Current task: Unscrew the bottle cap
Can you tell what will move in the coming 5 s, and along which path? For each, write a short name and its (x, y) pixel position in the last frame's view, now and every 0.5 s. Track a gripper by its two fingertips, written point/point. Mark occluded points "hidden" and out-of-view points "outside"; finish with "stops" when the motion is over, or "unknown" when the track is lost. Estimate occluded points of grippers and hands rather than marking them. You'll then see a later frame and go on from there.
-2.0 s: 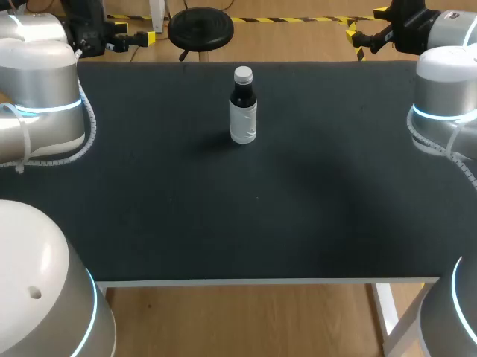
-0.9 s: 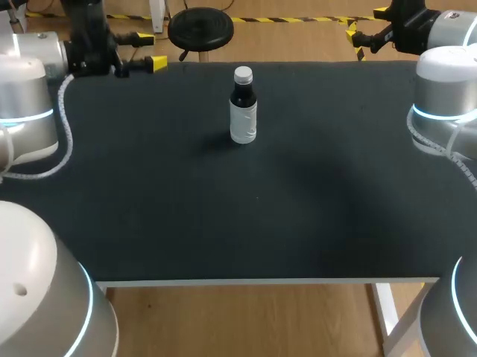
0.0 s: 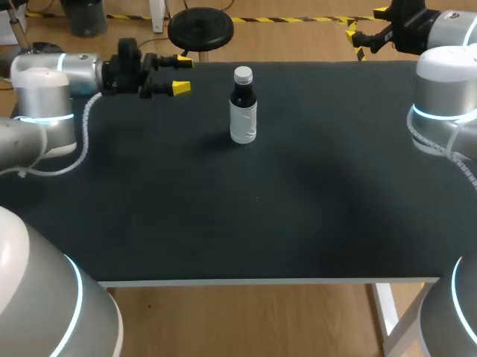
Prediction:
dark bottle with white label: (243, 111) (243, 111) (243, 111) (243, 111) (243, 111) (243, 111) (242, 109) (237, 106) stops
white bottle cap: (243, 74) (243, 74) (243, 74) (243, 74) (243, 74) (243, 74) (242, 72) (236, 69) stops
robot's left gripper: (192, 61)/(190, 81) (219, 67)/(213, 86) (233, 68)/(225, 88) (247, 72)/(236, 92) (255, 75)/(244, 95) (259, 76)/(247, 96) (255, 80)/(249, 89) (248, 76)/(242, 85) stops

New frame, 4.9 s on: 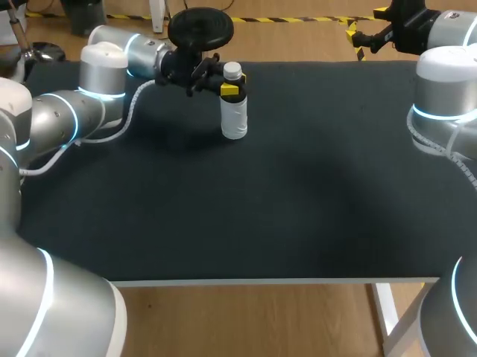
robot's right gripper: (347, 32)/(372, 12) (347, 32)/(372, 12) (328, 32)/(352, 15) (292, 54)/(316, 37) (257, 72)/(280, 51) (236, 78)/(260, 58) (218, 78)/(242, 60) (209, 76)/(234, 60) (212, 67)/(238, 52) (216, 67)/(239, 54) (221, 64)/(232, 58)

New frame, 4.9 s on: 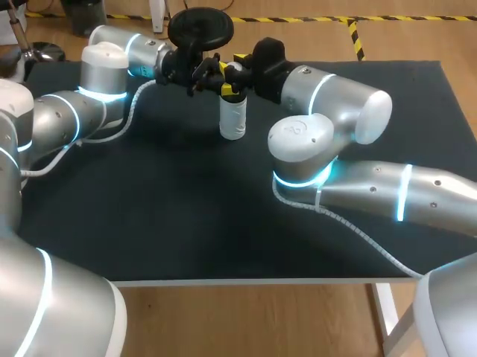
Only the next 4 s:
white bottle cap: (233, 70) (234, 71) (235, 72) (236, 72) (248, 56) (271, 45) (329, 63) (327, 88) (326, 109)
robot's right gripper: (221, 64)/(232, 58) (217, 67)/(226, 60) (223, 71)/(226, 62) (227, 74)/(225, 65) (222, 63)/(216, 53) (268, 46)/(261, 37) (321, 65)/(318, 57) (319, 96)/(318, 89) (319, 101)/(320, 90)

